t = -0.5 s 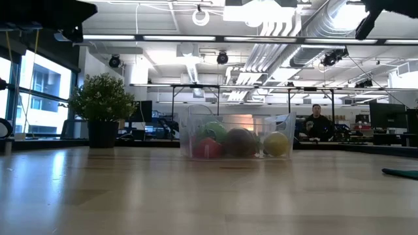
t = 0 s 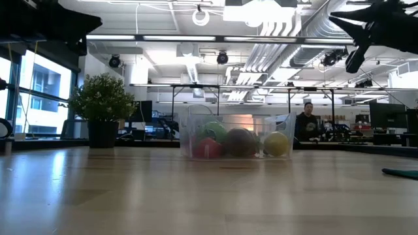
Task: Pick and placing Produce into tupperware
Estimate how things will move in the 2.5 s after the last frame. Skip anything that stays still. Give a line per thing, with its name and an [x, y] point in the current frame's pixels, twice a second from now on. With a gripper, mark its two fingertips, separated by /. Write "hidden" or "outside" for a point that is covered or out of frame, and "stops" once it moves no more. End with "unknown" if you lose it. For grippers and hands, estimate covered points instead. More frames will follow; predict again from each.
robot's left gripper: [102, 21]/[102, 21] [105, 53]/[105, 53] [105, 59]/[105, 59] stops
robot's right gripper: [329, 16]/[328, 17] [322, 53]/[321, 55] [321, 67]/[321, 68] stops

